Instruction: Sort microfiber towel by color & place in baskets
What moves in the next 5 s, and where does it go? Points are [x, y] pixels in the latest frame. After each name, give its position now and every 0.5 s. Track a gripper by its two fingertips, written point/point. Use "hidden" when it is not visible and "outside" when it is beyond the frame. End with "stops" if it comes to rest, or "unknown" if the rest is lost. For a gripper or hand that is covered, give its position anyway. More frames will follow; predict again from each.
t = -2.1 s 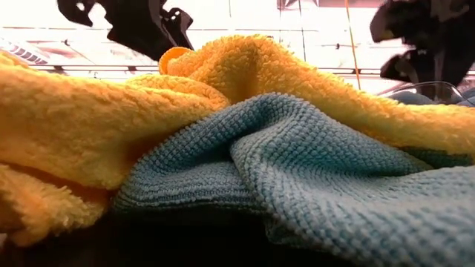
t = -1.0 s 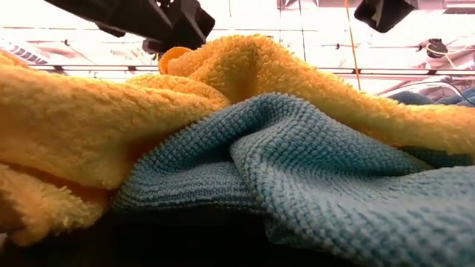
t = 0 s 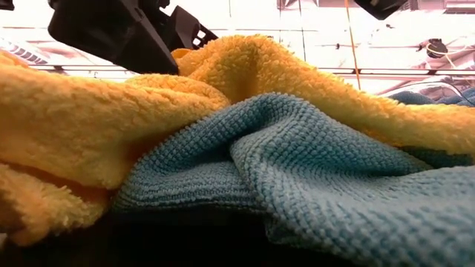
yellow microfiber towel: [171, 119] [170, 100] [170, 82] [165, 64] [144, 53] [120, 50] [92, 70] [80, 100] [79, 117] [78, 133] [76, 128]
robot's left gripper: [195, 85]/[166, 74] [209, 69]/[208, 69] outside outside outside outside outside [73, 45]/[72, 45] [80, 107]/[80, 107] [87, 138]/[72, 140] [103, 133]/[72, 136]
robot's right gripper: outside/[381, 7] outside/[378, 4] outside/[372, 7] outside/[372, 8] outside/[372, 8] outside/[371, 8] outside/[367, 9] outside/[365, 6] outside/[364, 5] outside/[340, 5] outside/[321, 23]

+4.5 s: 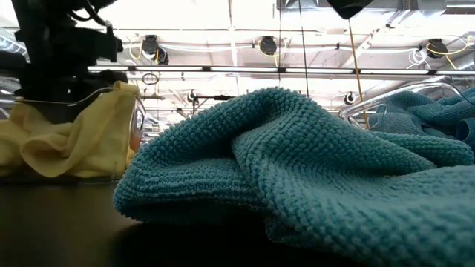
yellow microfiber towel: [78, 133] [76, 128] [75, 123] stops
teal microfiber towel: [312, 177] [312, 177] [312, 177] [312, 177] [308, 187] [312, 177] [309, 97] [350, 20] [432, 66] [440, 107] [442, 121]
robot's left gripper: [87, 138]/[72, 140] [103, 133]/[72, 136] [126, 86]/[95, 76] [130, 59]/[101, 44] [135, 46]/[107, 26] [134, 43]/[106, 23] [152, 33]/[127, 13] [175, 11]/outside [179, 10]/outside [184, 29]/[161, 14] [188, 28]/[166, 12]
robot's right gripper: outside/[340, 5] outside/[321, 23] [359, 52]/[302, 77] [366, 73]/[276, 108] [338, 203]/[254, 196] [295, 198]/[290, 197] [286, 46]/[284, 47] outside/[350, 0] [435, 52]/[434, 52] outside/[474, 118] outside

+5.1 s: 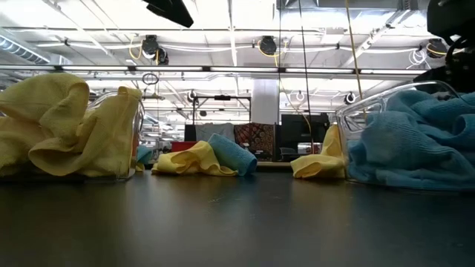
teal microfiber towel: [442, 122] [436, 116] [433, 112] stops
blue microfiber towel: [219, 156] [219, 156] [219, 156] [219, 156] [219, 156] [219, 156] [220, 158] [222, 161] [227, 158] [241, 143] [246, 125]
robot's left gripper: [191, 25]/[169, 9] [190, 25]/[168, 9] [194, 22]/[172, 6] [194, 22]/[172, 7] [201, 27]/[186, 19] [222, 77]/[216, 82] [221, 134]/[217, 139] [215, 155]/[212, 160] [222, 150]/[222, 150] [236, 116]/[236, 116] [240, 79]/[240, 79]
robot's right gripper: outside outside [466, 79]/[447, 88] [450, 58]/[433, 69] [421, 41]/[405, 55] outside/[363, 9] [369, 14]/[349, 28] [355, 23]/[336, 34] [347, 9]/[328, 23] [343, 23]/[327, 33] [321, 36]/[313, 40]

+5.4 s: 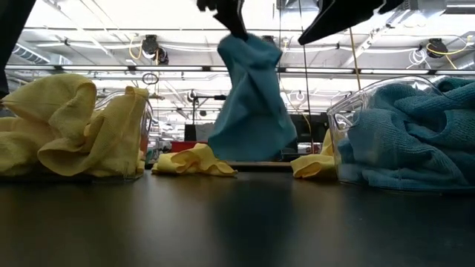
teal microfiber towel: [433, 111] [433, 111] [433, 111] [433, 111] [433, 111] [433, 112] [433, 115] [434, 118] [434, 124] [435, 131] [437, 131]
blue microfiber towel: [252, 104] [249, 83] [251, 77] [248, 69] [263, 42] [304, 9] [349, 33] [393, 58] [418, 80] [416, 94] [417, 90]
robot's left gripper: [245, 40]/[245, 40] [243, 12]/[243, 12] outside outside outside [259, 7]/[254, 4] [244, 16]/[238, 13] [236, 21]/[230, 18] [218, 27]/[211, 23] [216, 25]/[209, 21] [210, 25]/[203, 21]
robot's right gripper: [306, 41]/[301, 43] [287, 48]/[287, 51] [254, 60]/[253, 68] [240, 70]/[240, 73] [262, 42]/[262, 42] outside [374, 5]/[374, 5] [416, 70]/[416, 70] [418, 130]/[418, 130] [422, 170]/[422, 170] [428, 153]/[418, 155]

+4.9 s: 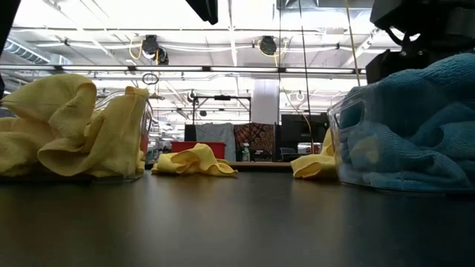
teal microfiber towel: [435, 131] [444, 128] [444, 128] [444, 128] [444, 128] [449, 133] [456, 136] [459, 133] stops
blue microfiber towel: [416, 93] [423, 74] [423, 70] [421, 71] [416, 73] [429, 93] [434, 102] [429, 89] stops
clear basket of blue towels: [414, 136] [423, 134] [423, 134] [423, 134] [423, 134] [425, 134] [431, 133] [436, 134] stops
robot's left gripper: [213, 24]/[205, 20] [211, 27]/[203, 23] [215, 34]/[208, 31] [220, 42]/[214, 38] [224, 41]/[218, 37] [223, 41]/[218, 37] [222, 41]/[217, 38] [222, 41]/[217, 38] [222, 49]/[217, 46] [205, 115]/[200, 115] [206, 134]/[202, 135]
robot's right gripper: [425, 161]/[419, 162] [441, 107]/[415, 120] [464, 49]/[422, 83] outside/[409, 42] [432, 51]/[401, 73] [449, 141]/[445, 142] [461, 158]/[455, 159] [472, 83]/[445, 98] [474, 16]/[438, 45] outside/[424, 15] [449, 6]/[417, 32]

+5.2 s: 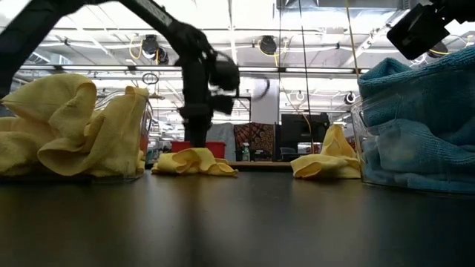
yellow microfiber towel: [82, 123] [94, 122] [102, 124] [106, 128] [108, 129] [108, 129] [108, 129] [108, 129] [105, 131] [104, 134] [104, 136]
yellow microfiber towel: [193, 163] [189, 164] [190, 149] [195, 125] [182, 82] [139, 53] [101, 44] [74, 37] [88, 73] [74, 97] [70, 108]
clear basket of yellow towels: [67, 138] [73, 136] [77, 137] [79, 139] stops
robot's left gripper: [201, 153]/[198, 153] [193, 174]/[190, 174] [187, 168]/[187, 168] [208, 92]/[208, 92] [184, 22]/[184, 21] outside outside outside [96, 34]/[96, 34] [73, 93]/[72, 92] [59, 144]/[57, 144]
robot's right gripper: [445, 7]/[412, 33] [442, 12]/[410, 38] [435, 13]/[405, 38] [435, 13]/[405, 37] [430, 13]/[401, 37] [425, 7]/[397, 31] [419, 8]/[392, 32] [415, 10]/[390, 33] stops

